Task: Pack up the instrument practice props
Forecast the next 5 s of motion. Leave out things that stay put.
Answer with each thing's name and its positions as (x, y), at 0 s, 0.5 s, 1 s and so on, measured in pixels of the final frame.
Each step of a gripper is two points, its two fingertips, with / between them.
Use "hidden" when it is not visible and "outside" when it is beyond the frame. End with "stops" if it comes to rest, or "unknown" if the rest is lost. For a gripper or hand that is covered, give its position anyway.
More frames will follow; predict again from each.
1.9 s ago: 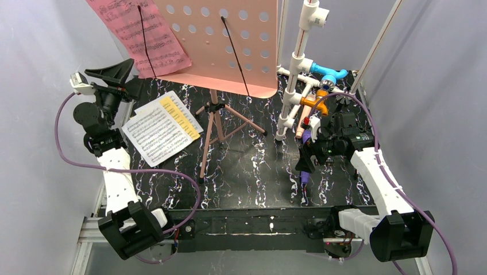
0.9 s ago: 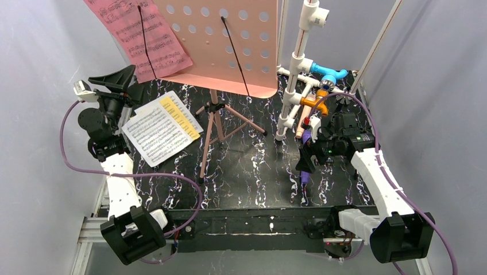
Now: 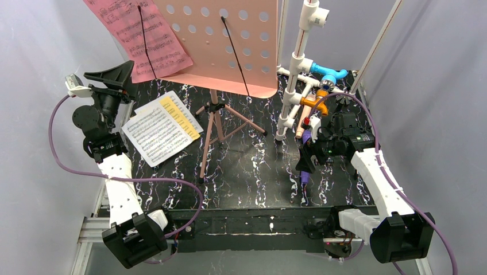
pink sheet music page: (140, 35) (140, 34) (140, 34) (140, 34) (142, 33) (142, 33) (138, 34) (130, 35) (123, 42) (119, 59) (120, 71)
robot's left gripper: (137, 73)/(133, 63) (136, 71)/(133, 61) (136, 72)/(134, 62) (136, 72)/(134, 62) (134, 69)/(133, 59) (135, 69)/(135, 64) (135, 66)/(135, 66) (132, 75)/(132, 75) (137, 89)/(137, 89) (142, 97)/(142, 97) (142, 100)/(142, 100)

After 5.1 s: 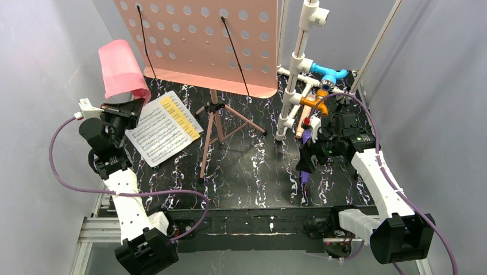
pink sheet music page: (123, 71) (131, 79) (137, 92) (140, 97) (142, 99) (144, 102) (148, 105) (151, 109) (155, 113) (162, 119) (169, 125)
robot's left gripper: (142, 99)/(142, 99) (146, 108)/(146, 108) (150, 116)/(150, 116) (152, 119)/(152, 119) (153, 122)/(153, 122) (154, 124)/(154, 124) (155, 125)/(155, 125) (156, 128)/(156, 128) (158, 132)/(158, 132) (160, 137)/(160, 137) (162, 141)/(162, 141)

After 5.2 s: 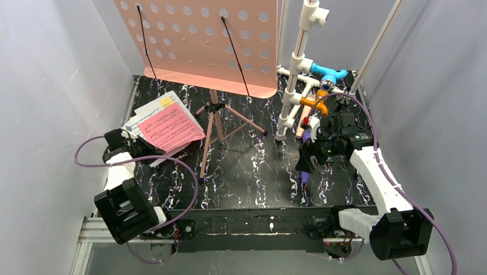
robot's left gripper: (164, 152)/(164, 152) (163, 156)/(165, 153) (156, 160)/(166, 145) (160, 158)/(166, 142) (162, 155)/(168, 140) (167, 153)/(175, 139) (175, 153)/(184, 142) (181, 149)/(192, 141) (186, 150)/(198, 145) (187, 150)/(201, 149) (191, 150)/(206, 153)

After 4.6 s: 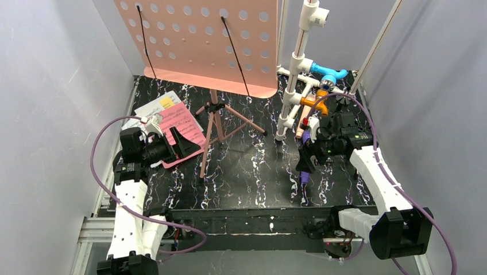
pink perforated tripod music stand: (208, 59) (208, 59) (208, 59) (208, 59) (208, 59) (208, 59) (209, 60) (214, 62) (219, 64) stops
robot's left gripper: (187, 150)/(200, 148) (190, 150)/(205, 153) (198, 153)/(214, 158) (200, 153)/(217, 159) (200, 149)/(217, 156) (202, 139)/(218, 146) (211, 143)/(215, 144) (222, 148)/(224, 149) (228, 149)/(231, 150) (219, 149)/(233, 154) (211, 152)/(228, 158)

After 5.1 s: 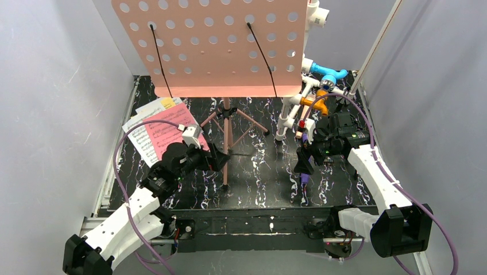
robot's left gripper: (212, 152)/(229, 157) (205, 151)/(223, 158) (203, 150)/(221, 159) (201, 146)/(217, 152) (201, 145)/(215, 148) (207, 145)/(218, 147) (204, 142)/(214, 140) (209, 121)/(214, 117) (215, 119)/(216, 115) (221, 116)/(221, 115) (220, 115)/(220, 115)

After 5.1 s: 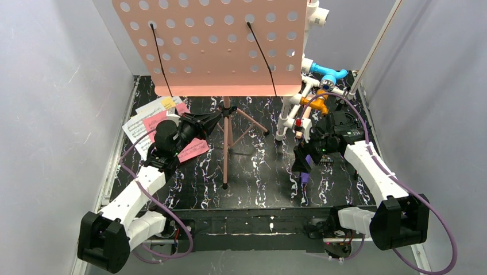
robot's left gripper: (221, 115)/(221, 115) (221, 128)/(217, 110) (209, 136)/(213, 123) (199, 135)/(215, 139) (197, 129)/(215, 144) (200, 116)/(218, 132) (206, 111)/(219, 125) (211, 110)/(218, 120) (215, 109)/(219, 115) (217, 113)/(218, 114) (217, 113)/(217, 114)

